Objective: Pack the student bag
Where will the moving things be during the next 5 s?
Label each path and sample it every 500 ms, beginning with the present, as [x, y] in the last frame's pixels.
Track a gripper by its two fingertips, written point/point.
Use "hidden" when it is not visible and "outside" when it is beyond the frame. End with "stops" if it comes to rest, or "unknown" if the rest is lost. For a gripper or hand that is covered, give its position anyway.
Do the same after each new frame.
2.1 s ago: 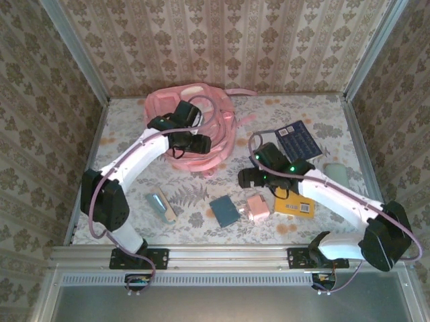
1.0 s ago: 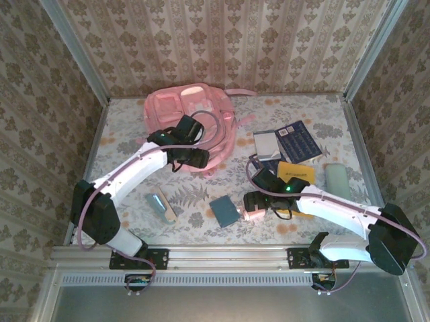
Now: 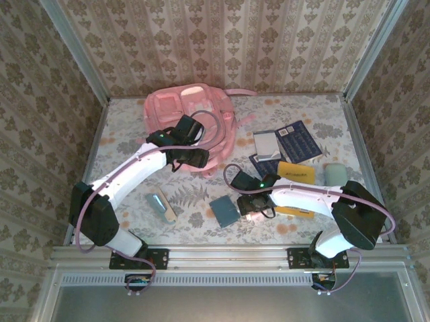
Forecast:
pink backpack: [191, 127] [191, 127] [191, 127] [194, 127] [208, 129] [210, 130] stops
pink pencil sharpener: [255, 208] [255, 207] [262, 202] [265, 201] [265, 200] [266, 200] [267, 201] [267, 202] [267, 201] [267, 200] [265, 184]
small white and grey notebook: [267, 145] [267, 145] [267, 145] [267, 145] [270, 145] [275, 144] [275, 144] [279, 145] stops
robot's left gripper: [187, 154]/[203, 159] [183, 151]/[199, 156] [173, 130]/[189, 131] [172, 146]/[186, 143] [210, 153]/[223, 151] [215, 129]/[226, 129] [218, 140]/[228, 140] [225, 142]/[230, 142] [230, 143]/[233, 143] [233, 143]/[234, 143] [223, 126]/[223, 126]
robot's right gripper: [246, 207]/[262, 202] [248, 204]/[263, 200] [256, 198]/[271, 196] [260, 196]/[275, 195] [260, 195]/[275, 194] [262, 195]/[277, 194] [263, 196]/[278, 195] [262, 197]/[277, 196] [262, 197]/[277, 196] [262, 196]/[277, 195] [264, 179]/[280, 180]

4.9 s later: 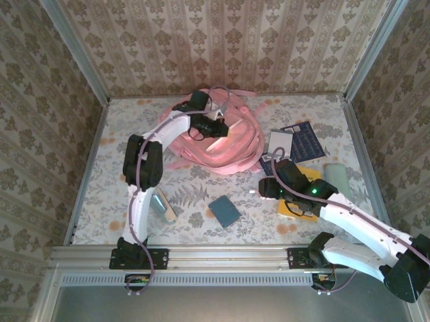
pink backpack: [213, 132] [206, 128] [200, 128] [200, 131] [191, 131] [188, 136] [184, 141] [180, 146] [180, 146] [180, 146] [184, 144]
pink pencil sharpener: [267, 190] [257, 160] [234, 141] hidden hidden hidden hidden hidden hidden hidden hidden
teal wallet: [224, 211] [224, 211] [224, 211] [224, 211] [224, 211] [224, 211] [224, 211] [224, 211] [224, 211] [225, 211] [236, 188]
robot's left gripper: [228, 135]/[228, 135] [212, 104]/[212, 104] [203, 97]/[203, 97] [202, 95]/[202, 95] [191, 98]/[191, 97] [191, 107]/[191, 106] [188, 114]/[188, 114] [190, 123]/[190, 123] [191, 123]/[191, 123] [191, 124]/[191, 123] [196, 120]/[196, 120]
robot's right gripper: [263, 185]/[279, 185] [254, 154]/[268, 157] [232, 133]/[244, 139] [200, 124]/[213, 130] [200, 133]/[219, 139] [233, 139]/[257, 142] [221, 179]/[244, 170] [215, 222]/[234, 205] [218, 223]/[238, 208] [221, 221]/[238, 210] [234, 197]/[252, 192]

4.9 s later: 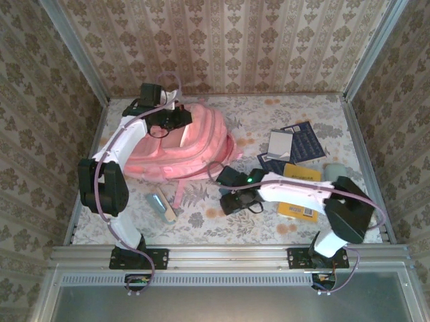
pink backpack: [181, 144] [192, 145] [200, 145] [203, 144] [203, 142] [201, 141] [196, 140] [189, 139] [183, 140] stops
teal wallet: [232, 195] [246, 167] [255, 149] hidden [214, 151] hidden hidden hidden hidden hidden hidden
robot's left gripper: [193, 120]/[194, 120] [205, 118]/[205, 118] [205, 114]/[205, 114] [201, 108]/[201, 108] [198, 106]/[198, 106] [196, 104]/[196, 104] [191, 107]/[192, 107] [185, 109]/[186, 109] [180, 109]/[180, 109] stops
robot's right gripper: [228, 207]/[246, 199] [254, 174]/[273, 173] [236, 153]/[253, 153] [205, 139]/[218, 145] [199, 138]/[215, 146] [220, 133]/[241, 138] [234, 142]/[256, 142] [181, 195]/[198, 177] [162, 219]/[177, 200] [163, 223]/[177, 205] [166, 218]/[174, 207]

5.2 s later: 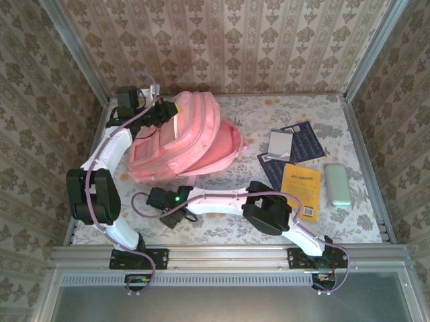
pink backpack: [183, 140] [184, 142] [187, 145] [195, 147] [203, 149] [200, 146] [194, 145] [188, 146] [182, 149] stops
light blue stapler: hidden [186, 195] [232, 169] [229, 165] [226, 162] hidden hidden hidden hidden hidden hidden
robot's left gripper: [180, 109]/[180, 109] [183, 112]/[183, 112] [196, 118]/[196, 117] [209, 118]/[210, 118] [208, 116]/[208, 116] [203, 113]/[203, 113] [199, 114]/[199, 114] [192, 120]/[192, 120] [184, 123]/[188, 122] [190, 124]/[203, 122] [238, 126]/[250, 125]
robot's right gripper: [170, 219]/[178, 208] [193, 209]/[202, 200] [232, 187]/[244, 181] [258, 172]/[272, 170] [227, 166]/[238, 165] [195, 142]/[209, 147] [200, 145]/[217, 149] [226, 152]/[247, 153] [257, 152]/[282, 154] [270, 140]/[293, 144] [281, 142]/[298, 152]

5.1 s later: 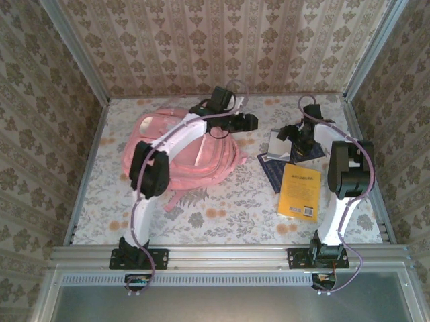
small white and grey notebook: [279, 145] [274, 144] [270, 143] [270, 141] [265, 137] [242, 135] [225, 150] [225, 144] [223, 138] [222, 136] [221, 134]
robot's left gripper: [246, 128]/[257, 127] [259, 148]/[266, 146] [260, 146]/[262, 145] [257, 147]/[263, 145] [241, 121]/[252, 119] [211, 127]/[223, 123] [215, 134]/[219, 131] [219, 128]/[219, 127] [211, 119]/[211, 118] [209, 120]/[210, 119] [206, 120]/[207, 119]
robot's right gripper: [280, 139]/[295, 150] [274, 138]/[284, 148] [274, 136]/[279, 145] [275, 142]/[276, 143] [276, 134]/[277, 135] [248, 130]/[249, 130] [234, 146]/[234, 146] [233, 141]/[239, 145] [230, 151]/[236, 159] [228, 141]/[232, 148] [221, 138]/[222, 141]

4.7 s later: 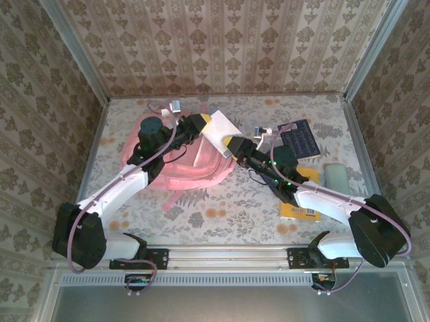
pink backpack: [179, 149] [179, 149] [179, 149] [179, 149] [179, 149] [184, 150] [189, 152] [194, 153] [200, 156] stops
small white and grey notebook: [222, 135] [221, 134] [225, 138] [241, 144] [265, 154] [268, 157] [266, 158] [264, 160] [241, 158] hidden [208, 162]
robot's left gripper: [208, 119]/[209, 118] [204, 122]/[205, 120] [204, 125]/[205, 123] [197, 125]/[209, 122] [199, 146]/[211, 145] [204, 148]/[213, 147] [208, 145]/[208, 145] [203, 128]/[203, 128] [194, 124]/[194, 124] stops
robot's right gripper: [224, 140]/[226, 145] [223, 139]/[224, 141] [227, 142]/[227, 143] [255, 147]/[257, 148] [273, 160]/[275, 161] [275, 160]/[277, 161] [272, 159]/[274, 160] [269, 163]/[271, 164] [248, 162]/[250, 163] [210, 156]/[211, 158] [190, 154]/[204, 162]

